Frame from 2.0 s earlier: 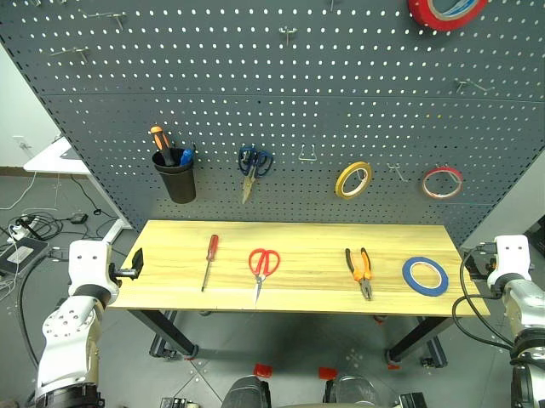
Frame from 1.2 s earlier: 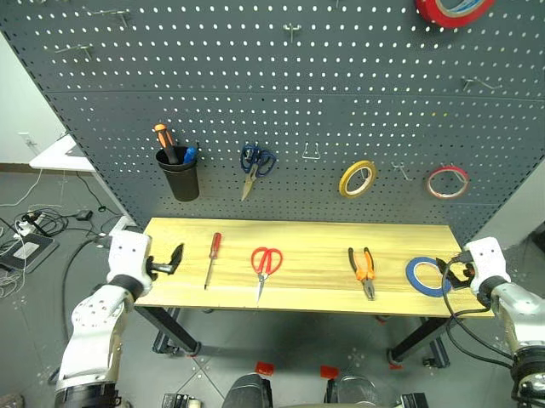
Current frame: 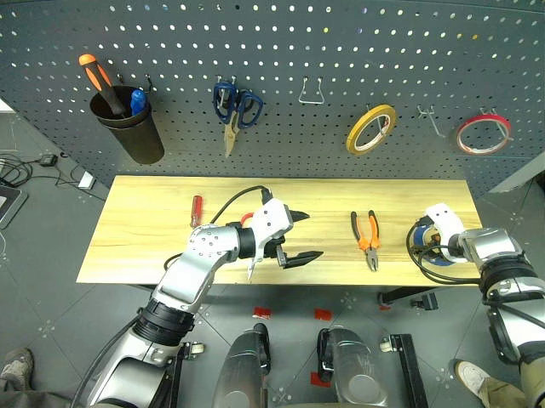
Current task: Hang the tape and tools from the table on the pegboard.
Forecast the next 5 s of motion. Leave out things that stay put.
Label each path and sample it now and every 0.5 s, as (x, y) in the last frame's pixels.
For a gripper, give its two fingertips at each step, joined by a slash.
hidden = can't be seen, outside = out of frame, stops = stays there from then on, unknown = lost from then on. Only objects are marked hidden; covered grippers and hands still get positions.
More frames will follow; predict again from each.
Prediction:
blue tape roll: (435, 245) (433, 240) (426, 194) (439, 127) (410, 133) (419, 134) (421, 131) (422, 127) (414, 126) (403, 130) (417, 131)
orange and black pliers: (367, 239) (368, 239) (366, 237) (367, 238) (363, 236) (361, 235) (361, 234) (360, 233) (330, 141) (295, 43) (296, 25)
red-handled screwdriver: (194, 226) (197, 225) (195, 226) (195, 226) (192, 228) (191, 228) (189, 228) (188, 229) stops
left gripper: (324, 252)/(310, 216) (327, 267)/(316, 227) (334, 228)/(315, 190) (344, 212)/(324, 173) (303, 247)/(289, 211) (286, 259)/(274, 223) (283, 256)/(269, 222) (280, 252)/(264, 220) (253, 219)/(227, 192) (243, 165)/(205, 142) (252, 158)/(215, 138)
right gripper: (414, 250)/(438, 246) (419, 247)/(431, 244) (412, 218)/(418, 215) (428, 151)/(435, 149) (381, 206)/(445, 201) (366, 223)/(412, 218) (361, 230)/(390, 227) (355, 237)/(368, 235) (328, 158)/(339, 155) (291, 65)/(302, 63) (291, 47)/(302, 44)

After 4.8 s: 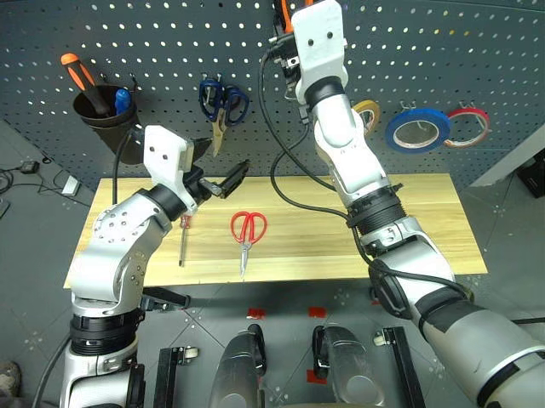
orange and black pliers: (295, 19) (297, 36) (306, 32) (309, 43) (313, 58) (308, 66) (304, 72) (306, 73) (307, 73) (307, 73) (302, 73)
red-handled scissors: (248, 237) (250, 235) (251, 234) (252, 233) (253, 233) (251, 233) (250, 233) (251, 233) (251, 233) (260, 235) (246, 191)
left gripper: (249, 160)/(212, 139) (257, 156)/(220, 137) (256, 154)/(218, 137) (258, 152)/(219, 136) (262, 152)/(224, 138) (271, 196)/(232, 188) (274, 239)/(236, 235) (266, 248)/(237, 244) (253, 249)/(244, 247) (258, 251)/(251, 250) (241, 212)/(236, 211)
right gripper: (291, 41)/(302, 38) (291, 56)/(302, 54) (300, 52)/(311, 51) (304, 63)/(315, 62) (301, 78)/(320, 77) (300, 167)/(323, 155) (297, 248)/(321, 224) (292, 257)/(314, 230) (289, 261)/(311, 232) (285, 259)/(307, 226) (286, 247)/(309, 213)

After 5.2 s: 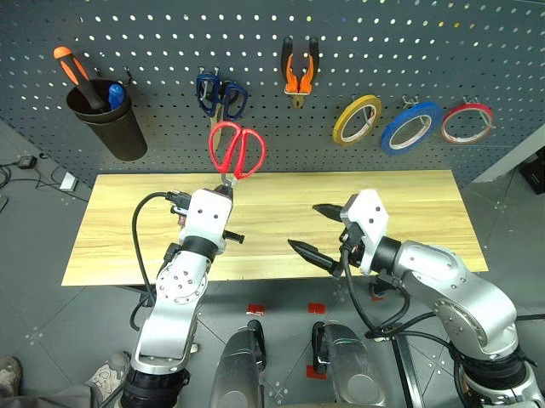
blue tape roll: (411, 128) (414, 127) (404, 128) (397, 126) (393, 125) (403, 124) (418, 114) (404, 111) (393, 122) (384, 136) (379, 141)
orange and black pliers: (299, 72) (297, 72) (295, 72) (291, 73) (287, 73) (290, 69) (293, 54) (277, 54) (279, 68) (281, 88) (274, 95)
red-handled scissors: (234, 161) (224, 124) (218, 120) (209, 118) (209, 118) (209, 116) (204, 106) (186, 110) (195, 117) (205, 129) (200, 136)
red-handled screwdriver: (181, 225) (180, 226) (179, 226) (178, 228) (177, 228) (176, 227) (175, 220) (164, 229) (125, 217) (22, 94) (51, 52)
left gripper: (229, 185)/(223, 184) (219, 150)/(213, 150) (218, 150)/(207, 149) (220, 174)/(186, 172) (185, 226)/(145, 224) (181, 214)/(146, 213) (186, 205)/(156, 205) (170, 212)/(160, 210) (135, 197)/(123, 196) (38, 67)/(21, 66) (65, 12)/(43, 10)
right gripper: (288, 240)/(313, 207) (283, 212)/(311, 180) (262, 177)/(296, 147) (257, 179)/(292, 150) (262, 209)/(292, 183) (242, 203)/(274, 175) (239, 199)/(273, 173) (242, 196)/(275, 170) (229, 205)/(259, 164) (225, 196)/(253, 154) (211, 188)/(243, 145)

